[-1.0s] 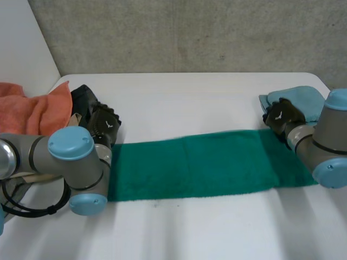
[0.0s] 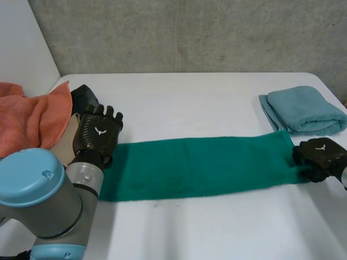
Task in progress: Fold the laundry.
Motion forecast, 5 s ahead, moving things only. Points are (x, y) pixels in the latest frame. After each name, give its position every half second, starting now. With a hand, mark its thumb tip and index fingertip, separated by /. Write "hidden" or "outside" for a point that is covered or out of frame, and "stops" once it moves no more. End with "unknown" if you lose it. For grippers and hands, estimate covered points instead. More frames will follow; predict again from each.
green towel: (192, 167) (225, 174) (249, 178) (209, 180) (210, 181) (210, 181) (207, 180) (204, 180) (209, 182) (182, 191) (176, 193)
left robot hand: (109, 164)/(120, 114) (108, 164)/(117, 113) (106, 165)/(117, 114) (106, 161)/(117, 109) (180, 171)/(200, 116) (179, 205)/(199, 156) (153, 178)/(158, 135) (146, 173)/(157, 123) (138, 178)/(148, 126) (122, 162)/(130, 105) (142, 178)/(150, 122)
right robot hand: (304, 174)/(295, 157) (342, 174)/(332, 156) outside (140, 201)/(132, 203) (249, 191)/(222, 143) (250, 203)/(233, 167) (253, 203)/(236, 171) (266, 209)/(248, 175) (278, 199)/(263, 177) (157, 210)/(147, 206) (196, 201)/(174, 163)

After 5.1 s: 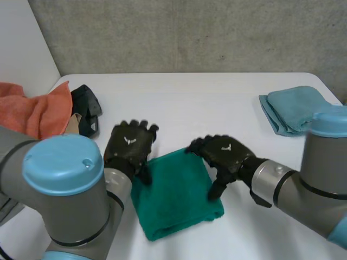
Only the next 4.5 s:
green towel: (176, 193) (177, 193) (177, 193) (177, 193) (180, 192) (184, 188) (184, 186) (183, 186) (189, 168) (257, 77)
left robot hand: (148, 183)/(156, 127) (150, 208)/(159, 153) (133, 179)/(140, 122) (131, 180)/(138, 123) (129, 181)/(136, 125) (128, 182)/(135, 126) stops
right robot hand: (212, 198)/(186, 151) (217, 204)/(192, 160) (266, 165)/(253, 116) (228, 218)/(208, 166) (209, 219)/(189, 179) (216, 207)/(199, 175) (221, 211)/(198, 176) (217, 209)/(195, 178) (216, 180)/(198, 158) (275, 86)/(263, 64)

